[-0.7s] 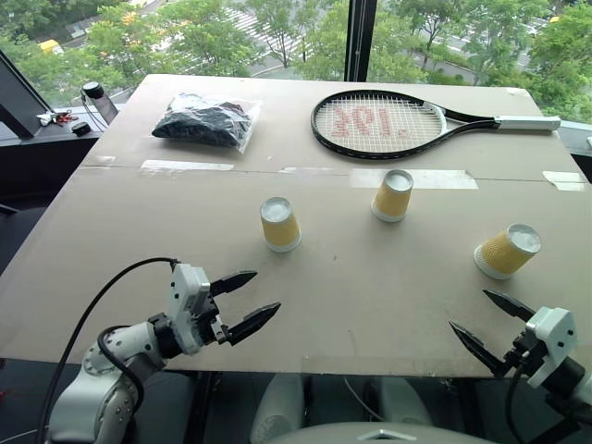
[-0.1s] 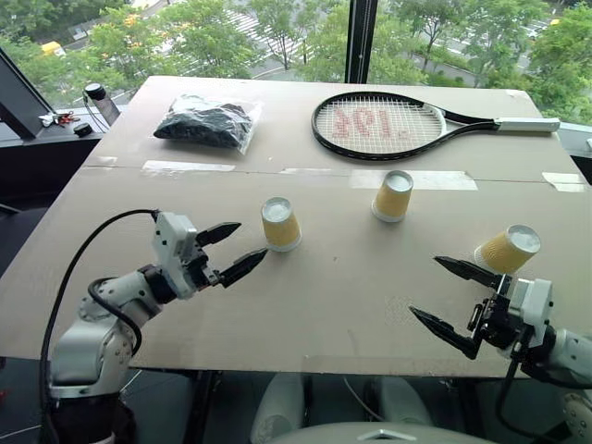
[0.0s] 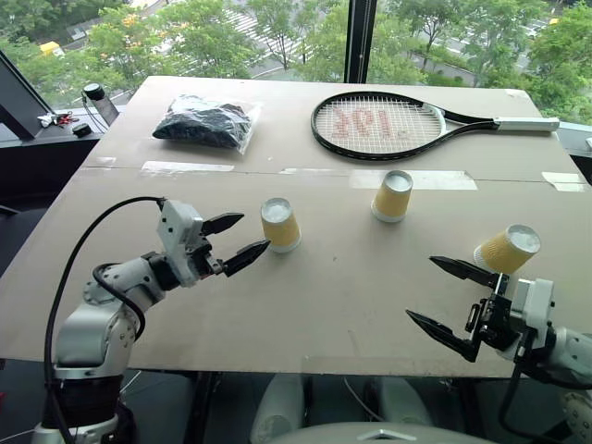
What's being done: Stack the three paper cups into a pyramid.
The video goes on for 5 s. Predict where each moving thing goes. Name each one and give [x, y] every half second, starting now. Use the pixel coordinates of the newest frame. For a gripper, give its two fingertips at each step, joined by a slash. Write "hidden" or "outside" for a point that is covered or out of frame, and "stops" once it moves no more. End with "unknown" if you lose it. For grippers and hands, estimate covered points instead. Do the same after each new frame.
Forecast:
yellow paper cup: [280, 225] [306, 223] [332, 221] [353, 220] [356, 226] [356, 227] [356, 227] [356, 227] [350, 226] stops
yellow paper cup: [507, 252] [507, 252] [507, 252] [507, 252] [507, 252] [507, 252] [511, 250] [513, 250] [470, 233] [437, 230] [411, 232]
left gripper: [244, 215]/[271, 241] [283, 207]/[306, 232] [321, 199]/[340, 223] [353, 193]/[369, 217] [356, 196]/[372, 223] [329, 186]/[346, 216] [333, 222]/[341, 267] [332, 239]/[337, 289] [309, 239]/[319, 282] [290, 240]/[303, 282] [273, 241]/[289, 284]
right gripper: [429, 258]/[405, 310] [440, 262]/[410, 309] [452, 266]/[415, 307] [468, 273]/[426, 309] [491, 275]/[446, 308] [527, 249]/[474, 271] [541, 238]/[502, 244] [538, 232]/[502, 233] [491, 209]/[457, 219] [454, 203]/[423, 220] [422, 203]/[395, 226]

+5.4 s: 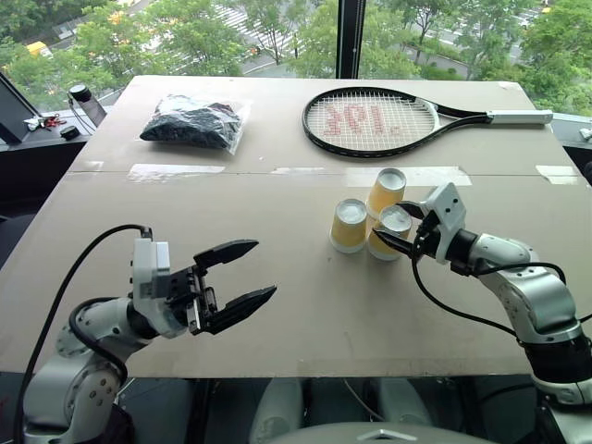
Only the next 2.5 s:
yellow paper cup: [387, 194] [387, 194] [387, 194] [388, 188] [390, 177] [385, 191]
left gripper: [259, 242]/[277, 287] [253, 246]/[271, 290] [239, 253]/[256, 296] [240, 254]/[258, 298] [208, 261]/[221, 309] [205, 261]/[215, 311]
right gripper: [396, 203]/[373, 230] [406, 153]/[376, 184] [400, 165]/[374, 188] [400, 163]/[377, 181] [399, 144]/[381, 174] [392, 157]/[373, 193]

